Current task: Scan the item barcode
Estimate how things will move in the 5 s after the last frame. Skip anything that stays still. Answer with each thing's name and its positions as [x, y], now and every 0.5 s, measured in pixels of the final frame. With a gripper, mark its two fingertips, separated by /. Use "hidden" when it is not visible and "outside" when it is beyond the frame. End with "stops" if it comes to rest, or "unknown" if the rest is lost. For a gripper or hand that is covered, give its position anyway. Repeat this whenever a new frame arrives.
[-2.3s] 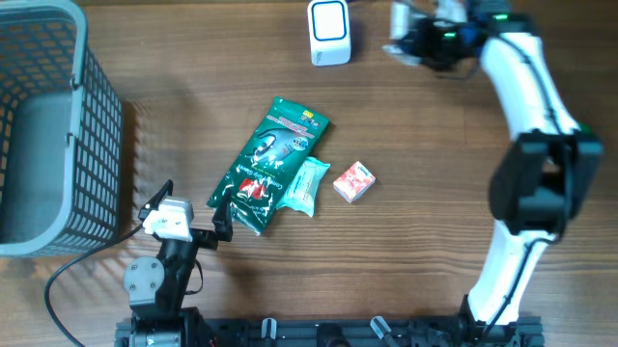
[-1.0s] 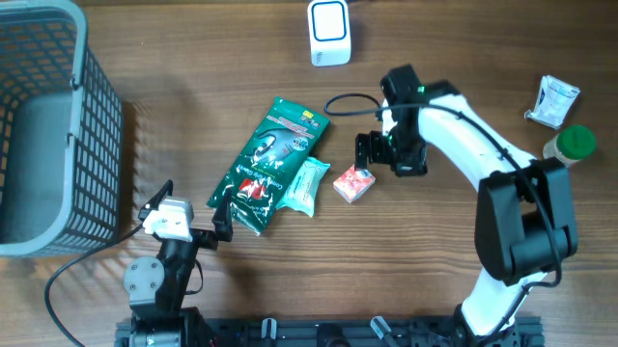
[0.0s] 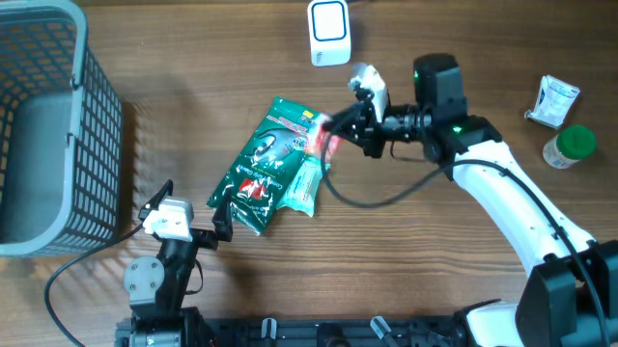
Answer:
small red tissue pack: [323, 137] [326, 102] [322, 67] [317, 32] [327, 26] [351, 54] [568, 97] [596, 183] stops
teal wipes pack: [302, 186] [302, 186] [302, 186] [302, 186] [302, 186] [302, 186] [302, 186] [302, 186] [302, 186] [309, 198] [328, 227]
robot's right gripper: [326, 123]/[327, 122] [321, 97]/[321, 95] [346, 131]/[347, 133] [324, 54]/[323, 56] [317, 29]/[317, 31] [363, 63]/[363, 65] [580, 115]/[579, 116] outside/[613, 162] [329, 143]/[369, 150] [300, 169]/[332, 176] [331, 210]/[332, 211]

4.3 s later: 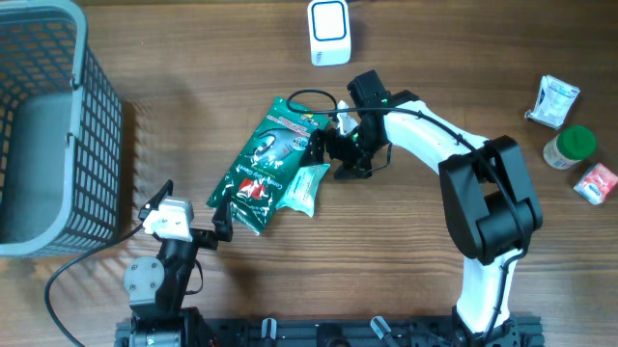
teal wipes pack: [302, 186] [320, 215] [332, 225] [335, 206] [323, 197] [302, 143] [287, 36] [322, 13] [473, 112] [530, 177] [552, 203]
robot's right gripper: [302, 165]/[335, 175] [310, 185]/[310, 185] [341, 212]/[342, 213] [342, 201]/[342, 201] [344, 196]/[344, 196] [323, 170]/[324, 171] [302, 32]/[302, 33] [331, 21]/[331, 22] [493, 99]/[494, 100] [561, 139]/[582, 182] [321, 122]/[351, 156]

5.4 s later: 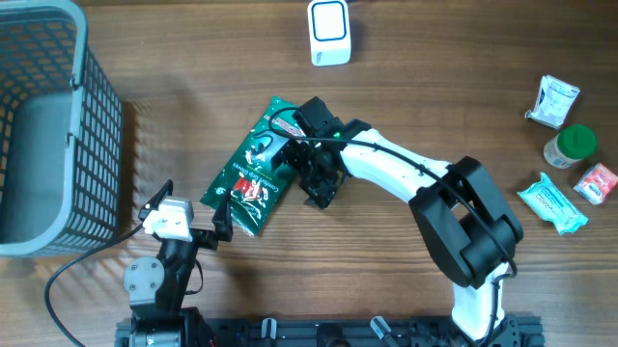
green 3M gloves package: [265, 165] [255, 147] [307, 147] [335, 147] [302, 147] [305, 150] [320, 162] [323, 165] [321, 120] [324, 123] [325, 133]
robot's right gripper: [274, 170]/[305, 201] [270, 177]/[270, 177] [351, 167]/[352, 167] [335, 124]/[336, 124] [303, 128]/[346, 141] [298, 136]/[338, 146] [344, 155]/[344, 155] [343, 163]/[343, 164] [319, 131]/[319, 131] [344, 131]/[344, 131] [346, 140]/[346, 140]

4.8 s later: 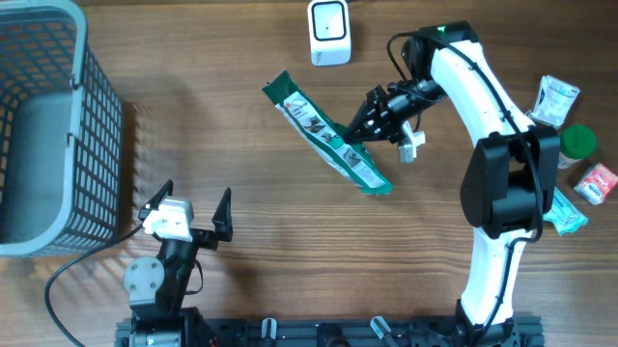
green 3M gloves package: [327, 134] [321, 131] [301, 132] [276, 67] [282, 48] [327, 69] [423, 97] [487, 131] [486, 131] [487, 127] [499, 120]
robot's right gripper: [345, 139]/[345, 139] [342, 136]/[342, 136] [333, 124]/[333, 125] [298, 36]/[298, 37] [309, 43]/[309, 43] [321, 77]/[321, 77] [465, 102]/[466, 103] [557, 69]/[590, 107] [527, 72]/[567, 121] [488, 131]/[501, 175] [499, 123]/[512, 145]

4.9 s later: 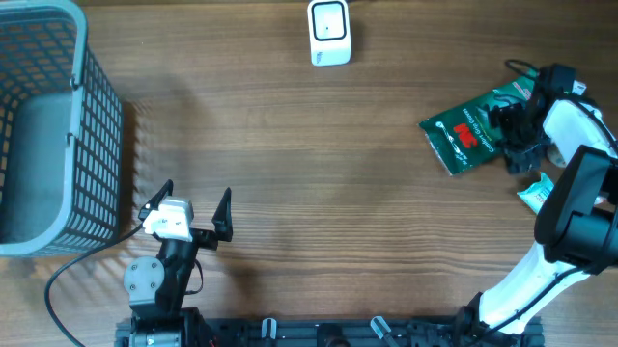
green 3M gloves package: [488, 123] [545, 107] [595, 102] [616, 142] stops
robot's right gripper: [493, 128]/[506, 164] [504, 130]/[505, 131] outside outside [544, 73]/[565, 109] [484, 164]/[521, 167] [450, 214]/[506, 177] [432, 180]/[479, 166] [428, 181]/[472, 175] stops

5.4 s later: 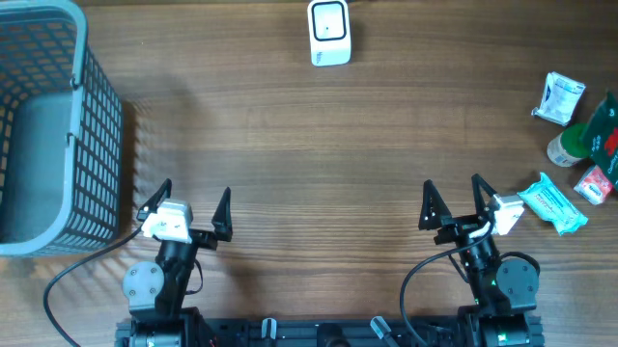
robot's left gripper: [171, 181]/[223, 189] [172, 181]/[224, 189] [172, 181]/[224, 189] [160, 184]/[210, 183] [153, 188]/[200, 180] stops

